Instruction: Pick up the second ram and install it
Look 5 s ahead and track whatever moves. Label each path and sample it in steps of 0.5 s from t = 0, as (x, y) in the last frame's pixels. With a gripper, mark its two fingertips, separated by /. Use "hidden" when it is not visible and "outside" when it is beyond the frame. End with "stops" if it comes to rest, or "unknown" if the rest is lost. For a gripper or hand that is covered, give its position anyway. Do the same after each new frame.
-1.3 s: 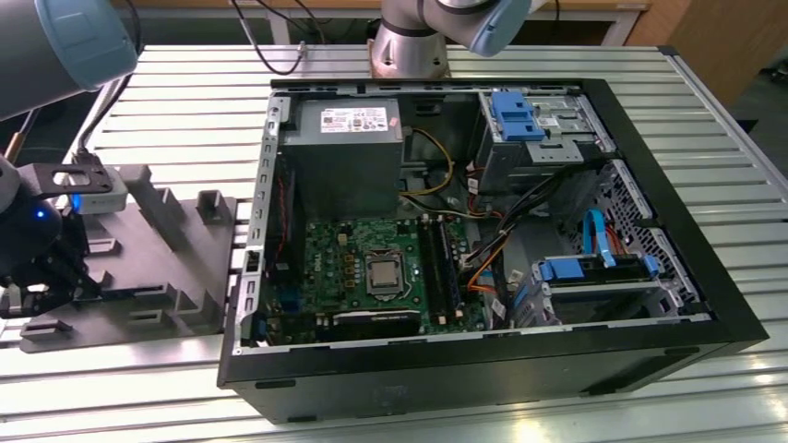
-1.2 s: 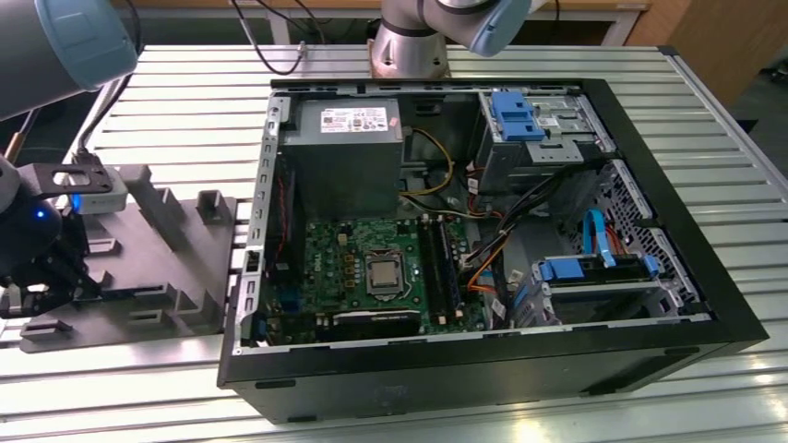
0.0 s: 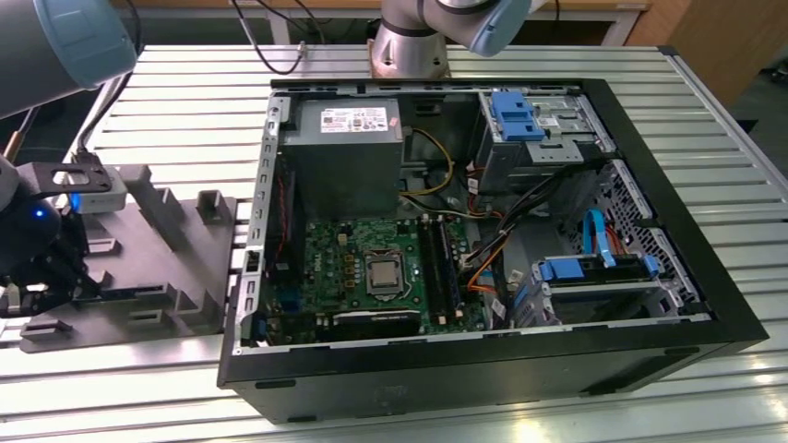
RAM stick: (101, 297) (100, 296) (98, 294) (94, 292) (91, 290) (86, 287) (82, 284) (80, 282) (78, 280) stops
gripper: (92, 298)/(92, 299) (92, 298)/(91, 299) (90, 296)/(89, 298) (87, 294)/(87, 296) (84, 292)/(83, 293) (80, 289)/(79, 290) (76, 286)/(75, 287) (73, 284)/(73, 285) (70, 282)/(70, 283) stops

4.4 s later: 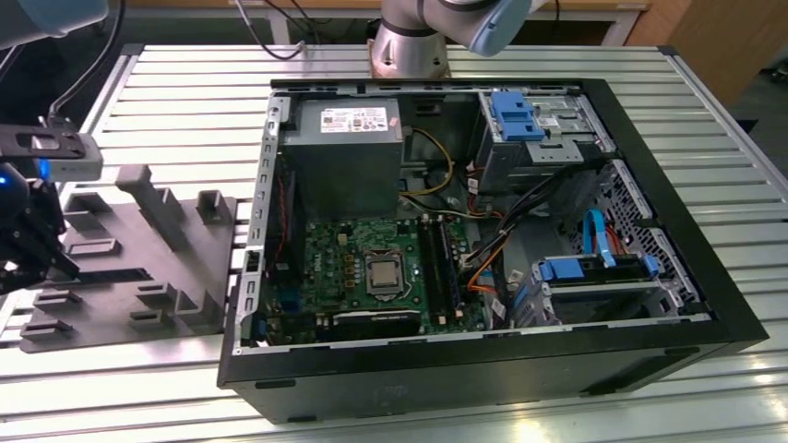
RAM stick: (76, 278) (75, 277) (74, 275) (72, 274) (71, 273) (69, 271) (67, 270) (64, 268) (62, 267) stops
gripper: (69, 281)/(68, 282) (68, 280)/(67, 281) (66, 279)/(66, 280) (64, 277)/(64, 279) (62, 276)/(62, 277) (60, 274)/(60, 276) (58, 273)/(57, 274) (55, 271)/(55, 273) (54, 269)/(53, 271) stops

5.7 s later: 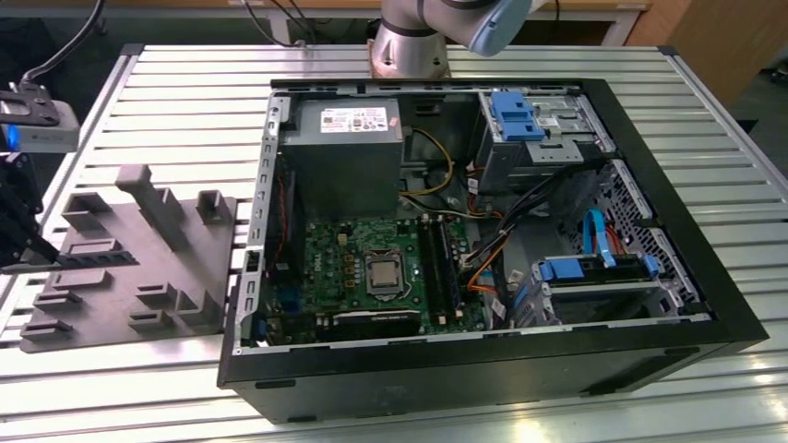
RAM stick: (58, 262) (57, 261) (56, 260) (55, 259) (53, 256) (51, 255) (49, 254) (48, 253) (45, 252) stops
gripper: (47, 265)/(47, 266) (46, 264)/(46, 266) (45, 263)/(44, 265) (44, 262)/(43, 264) (41, 260)/(40, 262) (39, 258)/(38, 260) (36, 257)/(36, 258) (34, 255)/(33, 257) (31, 253)/(31, 255) (29, 251)/(28, 253) (26, 249)/(25, 251)

